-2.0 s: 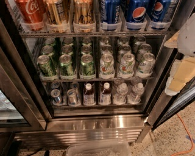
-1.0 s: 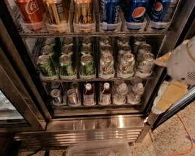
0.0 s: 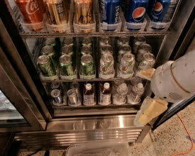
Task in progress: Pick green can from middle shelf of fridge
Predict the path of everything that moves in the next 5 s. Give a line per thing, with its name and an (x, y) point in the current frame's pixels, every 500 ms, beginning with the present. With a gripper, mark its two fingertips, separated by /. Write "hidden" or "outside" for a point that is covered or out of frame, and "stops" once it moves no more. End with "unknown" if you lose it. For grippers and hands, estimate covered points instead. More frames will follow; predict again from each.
robot gripper: (136, 124)/(139, 72) (119, 130)/(125, 80) (108, 133)/(115, 83) (100, 134)/(109, 85) (89, 131)/(102, 83) (81, 128)/(97, 80) (79, 127)/(98, 80) (78, 119)/(103, 77) (83, 108)/(116, 73) (72, 107)/(106, 73) (71, 105)/(106, 72)

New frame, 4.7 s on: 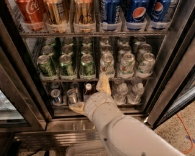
robot gripper: (69, 107)/(103, 73) (73, 105)/(107, 72) (74, 103)/(109, 71) (75, 94)/(112, 67) (74, 90)/(112, 66) (73, 90)/(111, 66) (74, 89)/(109, 69) (73, 87)/(107, 71) (70, 87)/(106, 69) (71, 84)/(104, 69) (72, 82)/(102, 68)

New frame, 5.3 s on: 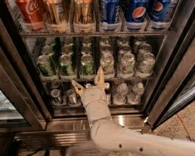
robot gripper: (73, 81)/(101, 67) (75, 79)/(99, 68) (75, 77)/(98, 67) (75, 75)/(97, 66) (76, 73)/(94, 65) (76, 72)/(94, 65) (76, 73)/(94, 65) (77, 70)/(96, 63) (77, 68)/(97, 61) (77, 66)/(97, 60) (78, 66)/(96, 62)

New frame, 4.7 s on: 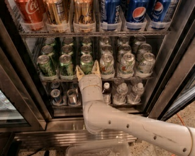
green soda can: (87, 66) (87, 66) (87, 66) (87, 66) (85, 63) (84, 59) (86, 60) (90, 63) (98, 65) (105, 66) (108, 67)
green soda can: (87, 55) (87, 55) (87, 55) (87, 55) (87, 55) (87, 55) (87, 55) (87, 56) (87, 59) (87, 62) (87, 66)
green soda can: (87, 47) (87, 47) (87, 47) (87, 47) (87, 47) (87, 47) (87, 47) (87, 47) (87, 49) (87, 51) (87, 55)
robot gripper: (77, 66)/(97, 60) (78, 67)/(95, 62) (78, 67)/(95, 63) (78, 68)/(95, 63) (76, 65)/(93, 59) (75, 62)/(92, 56) (77, 62)/(94, 57) (81, 66)/(99, 60) (88, 69)/(106, 62) (95, 71)/(113, 62) (99, 73)/(117, 62)

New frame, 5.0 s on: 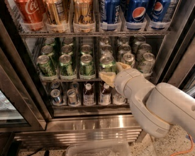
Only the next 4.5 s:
green soda can: (108, 67) (99, 72) (90, 77) (78, 84) (75, 83) (90, 82) (104, 80) (113, 78) (113, 80) (109, 81)
robot gripper: (99, 73)/(117, 62) (91, 79)/(107, 67) (82, 84)/(97, 72) (69, 93)/(84, 77) (67, 93)/(82, 76) (81, 90)/(97, 74) (95, 87)/(111, 71) (105, 85)/(121, 70) (105, 87)/(119, 72) (101, 89)/(116, 72)

